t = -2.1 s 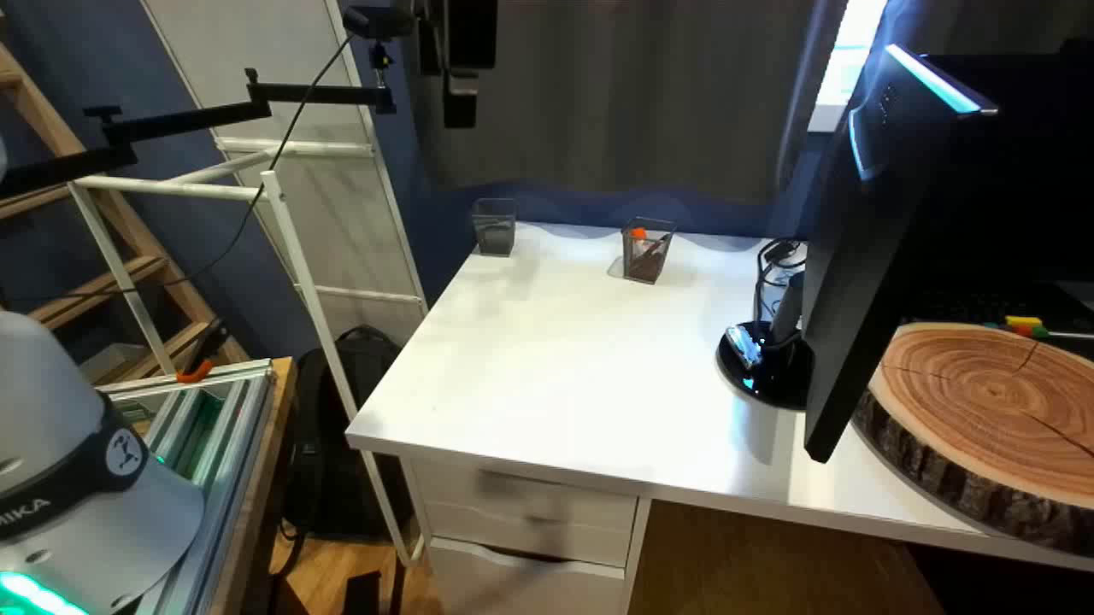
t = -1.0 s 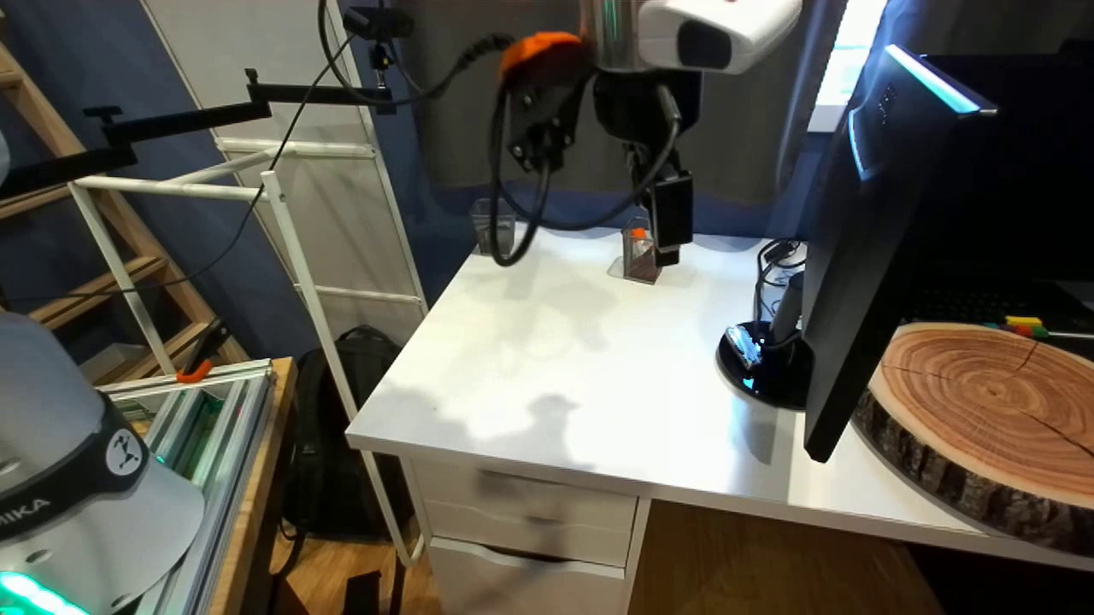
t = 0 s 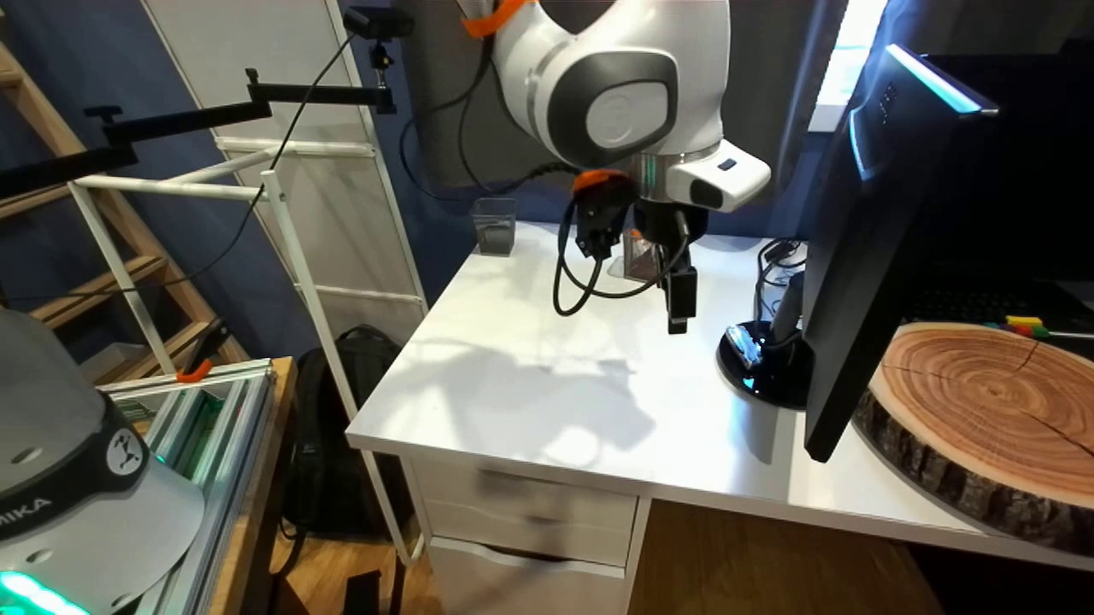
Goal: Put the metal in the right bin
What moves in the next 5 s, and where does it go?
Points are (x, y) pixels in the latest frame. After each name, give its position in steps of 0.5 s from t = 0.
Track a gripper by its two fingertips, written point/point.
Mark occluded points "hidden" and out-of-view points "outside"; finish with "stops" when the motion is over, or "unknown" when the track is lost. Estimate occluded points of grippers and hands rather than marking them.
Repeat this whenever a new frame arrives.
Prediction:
gripper: (677, 329)/(666, 286) (713, 300)/(692, 278) (723, 303)/(706, 280) (736, 309)/(733, 284) (717, 326)/(731, 297) (722, 329)/(735, 297) (724, 342)/(738, 310) (733, 351)/(748, 319) (747, 356)/(758, 331) (731, 332)/(735, 322) (727, 331)/(733, 320)

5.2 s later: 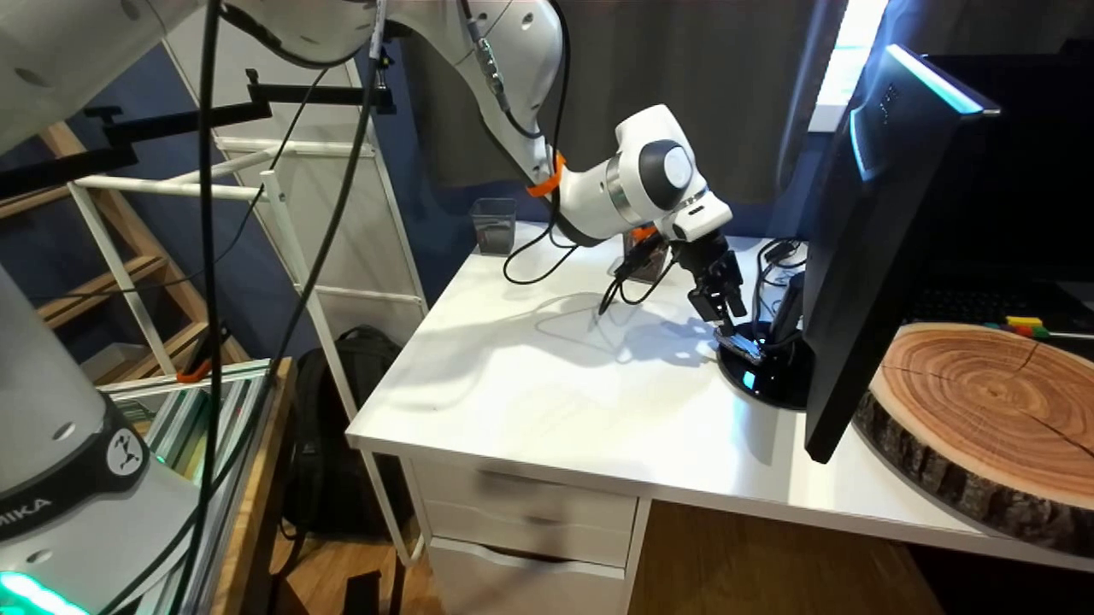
silver metal tool: (740, 345) (740, 345) (744, 350) (739, 339) (726, 331) (722, 320) (727, 307) (719, 321) (709, 323) stops
gripper: (732, 331)/(742, 314) (728, 348)/(746, 319) (735, 356)/(746, 337) (736, 339)/(741, 331) (731, 309)/(731, 309) (732, 312)/(732, 311) (740, 289)/(741, 288) (730, 308)/(730, 307) (727, 318)/(730, 309) (723, 313)/(729, 287) (689, 319)/(699, 291)

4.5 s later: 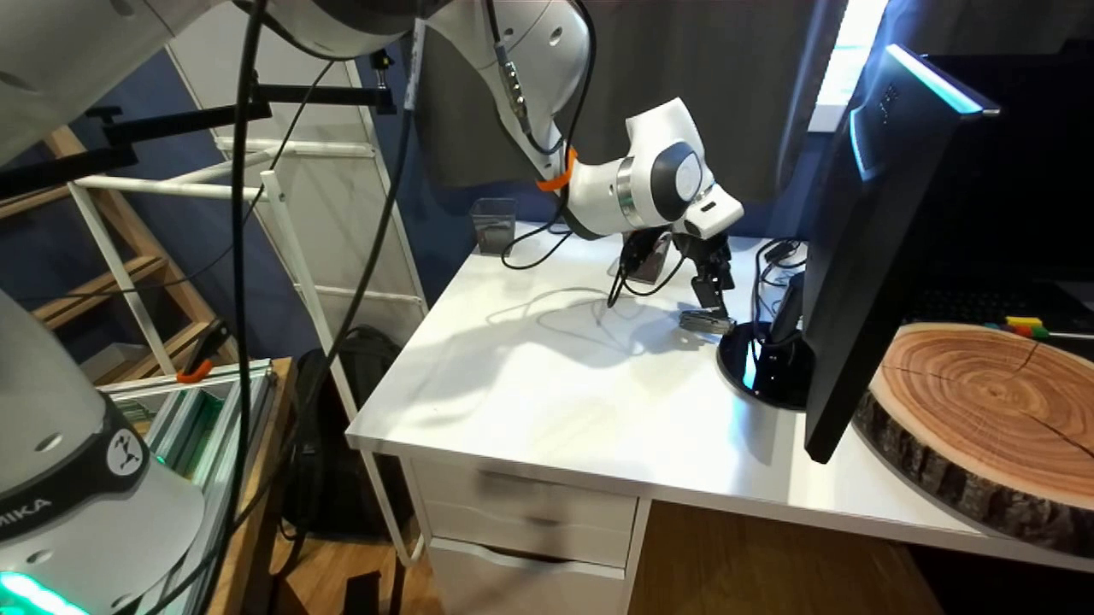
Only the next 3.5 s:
silver metal tool: (706, 323) (707, 323) (708, 323) (708, 321) (716, 296) (721, 270) (696, 222) (675, 183)
gripper: (724, 314)/(730, 288) (689, 318)/(700, 290) (701, 339)/(713, 312) (713, 343)/(721, 321) (716, 334)/(719, 327) (744, 274)/(744, 269) (731, 185)/(728, 180) (686, 195)/(681, 190)

